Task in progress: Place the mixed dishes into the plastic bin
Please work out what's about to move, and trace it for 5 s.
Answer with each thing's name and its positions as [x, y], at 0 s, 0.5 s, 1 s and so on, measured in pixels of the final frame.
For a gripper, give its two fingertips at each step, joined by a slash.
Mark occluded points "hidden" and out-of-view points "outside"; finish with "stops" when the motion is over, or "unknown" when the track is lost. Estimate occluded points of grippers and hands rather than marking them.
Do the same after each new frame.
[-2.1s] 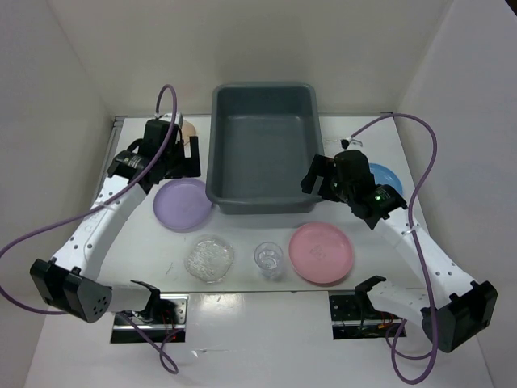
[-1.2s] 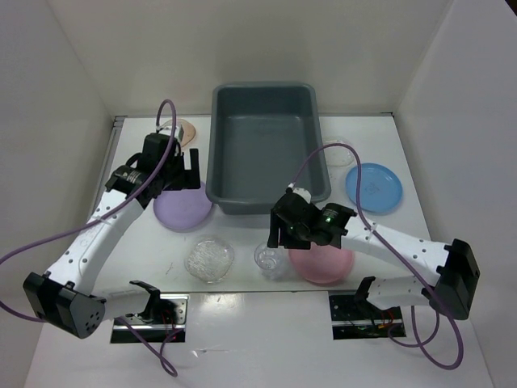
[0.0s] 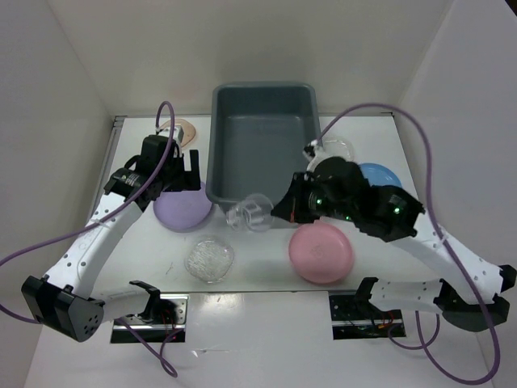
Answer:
clear plastic cup: [250, 213] [281, 154] [284, 172] [286, 177] stops
robot's left gripper: [170, 180]/[199, 180] [168, 181]/[197, 180] [164, 191]/[191, 184] [146, 203]/[171, 191] [146, 215]/[159, 208] [157, 217]/[161, 215] [152, 212]/[154, 211] [133, 193]/[137, 191] [151, 218]/[155, 213] [155, 222]/[160, 215] [158, 221]/[158, 221]
robot's right gripper: [272, 211]/[272, 211] [297, 155]/[297, 155] [297, 169]/[297, 169] [296, 175]/[310, 177] [302, 145]/[318, 148] [305, 146]/[321, 148] [306, 145]/[323, 148] [307, 148]/[323, 151] [310, 153]/[327, 156] stops

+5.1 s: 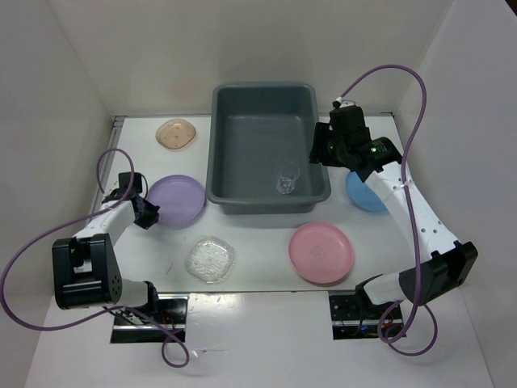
purple plate: [175, 200] [182, 142] [219, 94] [265, 113] [267, 127] [269, 146] stops
blue plate: [374, 188] [374, 188] [374, 188] [374, 188] [374, 188] [374, 188] [374, 188] [374, 188] [372, 184] [367, 175] [348, 127]
robot's left gripper: [155, 220]/[155, 220] [127, 155]/[127, 155] [197, 112]/[197, 112] [238, 121]/[238, 121] [244, 146]/[244, 146] [237, 139]/[252, 135] [224, 90]/[244, 86] [215, 116]/[232, 111] stops
robot's right gripper: [312, 156]/[329, 158] [309, 156]/[327, 158] [318, 159]/[340, 164] [324, 173]/[345, 181] [330, 172]/[351, 181] [366, 173]/[383, 188] [383, 208]/[394, 220] [381, 205]/[387, 216] [378, 204]/[382, 210] [377, 203]/[377, 203] [392, 163]/[392, 163]

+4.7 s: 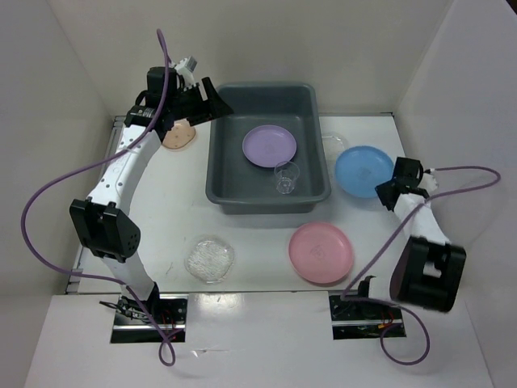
blue plate: [364, 171] [339, 102] [278, 116] [273, 131] [267, 145] stops
robot's left gripper: [216, 116]/[232, 111] [215, 118]/[231, 112] [205, 120]/[223, 113] [199, 122]/[217, 114] [196, 122]/[214, 114] [189, 130]/[207, 121] [189, 132]/[206, 123] [194, 133]/[208, 126] [204, 139]/[213, 136] [247, 225]/[257, 224] [256, 263]/[272, 258]
robot's right gripper: [382, 195]/[382, 195] [361, 129]/[361, 129] [298, 131]/[298, 131] [291, 144]/[291, 144] [292, 130]/[301, 134] [334, 189]/[345, 194] [342, 209]/[357, 214] [332, 216]/[348, 220] [329, 231]/[344, 235] [326, 215]/[340, 222] [328, 178]/[341, 187]

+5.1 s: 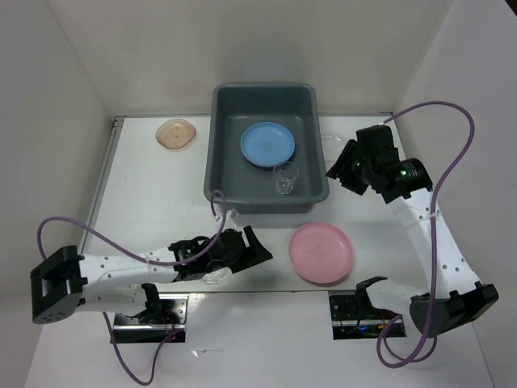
pink plate: [321, 253] [321, 253] [326, 260] [306, 243] [268, 134] [260, 117] [257, 128] [268, 142] stops
robot's left gripper: [256, 262]/[271, 256] [276, 263]/[290, 257] [296, 267]/[296, 267] [275, 253]/[275, 253] [239, 150]/[239, 150] [234, 134]/[234, 134] [234, 141]/[234, 141] [237, 147]/[249, 140] [213, 93]/[228, 83] [206, 118]/[219, 107] [205, 118]/[212, 112]
robot's right gripper: [328, 174]/[342, 183] [335, 172]/[349, 181] [344, 182]/[359, 191] [342, 181]/[356, 191] [343, 163]/[356, 174] [337, 147]/[353, 160] [344, 142]/[359, 155] [348, 154]/[362, 167] [346, 165]/[357, 177] [341, 160]/[350, 171] [340, 160]/[341, 161]

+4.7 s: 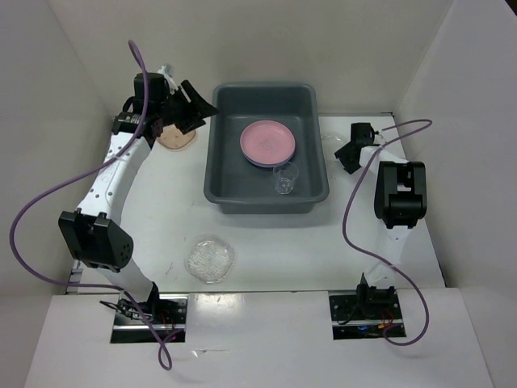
smooth clear dish: [330, 147] [344, 138] [317, 108] [277, 120] [267, 142] stops
translucent amber dish: [176, 134] [176, 134] [176, 134] [176, 134] [176, 134] [176, 134] [176, 134] [175, 133] [187, 90] [245, 101] [276, 137]
robot's left gripper: [206, 121]/[218, 111] [198, 116]/[206, 110] [195, 116]/[204, 108] [138, 139]/[149, 125] [146, 155]/[157, 142] [152, 156]/[159, 145] [155, 156]/[160, 145] [167, 141]/[167, 141] [148, 109]/[148, 109] [258, 109]/[258, 109] [252, 134]/[252, 134]
robot's right gripper: [339, 158]/[345, 167] [345, 158]/[345, 158] [368, 101]/[368, 101] [283, 136]/[283, 136] [273, 118]/[280, 121] [283, 138]/[292, 141] [320, 128]/[328, 133] [324, 148]/[332, 153] [322, 147]/[329, 153] [327, 147]/[334, 152] [333, 152]/[340, 157]

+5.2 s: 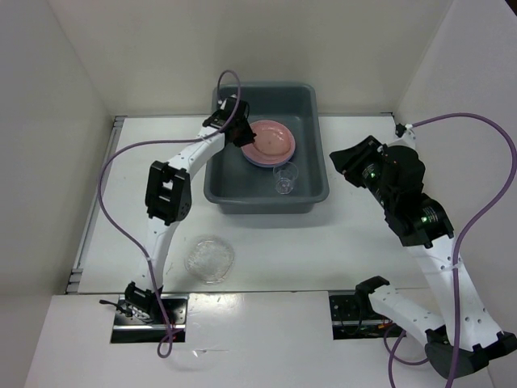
textured clear dish: [209, 259] [209, 259] [209, 259] [209, 259] [209, 259] [209, 259] [206, 265] [233, 223] [276, 140] [276, 140] [276, 145]
robot's left gripper: [253, 141]/[254, 141] [242, 121]/[258, 114] [175, 168]/[192, 158] [163, 179]/[181, 168] [157, 180]/[175, 168] [155, 183]/[174, 172] [155, 185]/[174, 173] [151, 185]/[171, 173] [149, 184]/[169, 172] [149, 185]/[170, 172] [143, 187]/[168, 173]
robot's right gripper: [333, 153]/[340, 158] [325, 166]/[332, 170] [310, 214]/[317, 215] [264, 200]/[272, 199] [236, 267]/[246, 264] [232, 267]/[242, 268] [222, 263]/[222, 263] [258, 242]/[258, 242] [297, 145]/[297, 145] [295, 142]/[295, 142] [291, 137]/[309, 145]

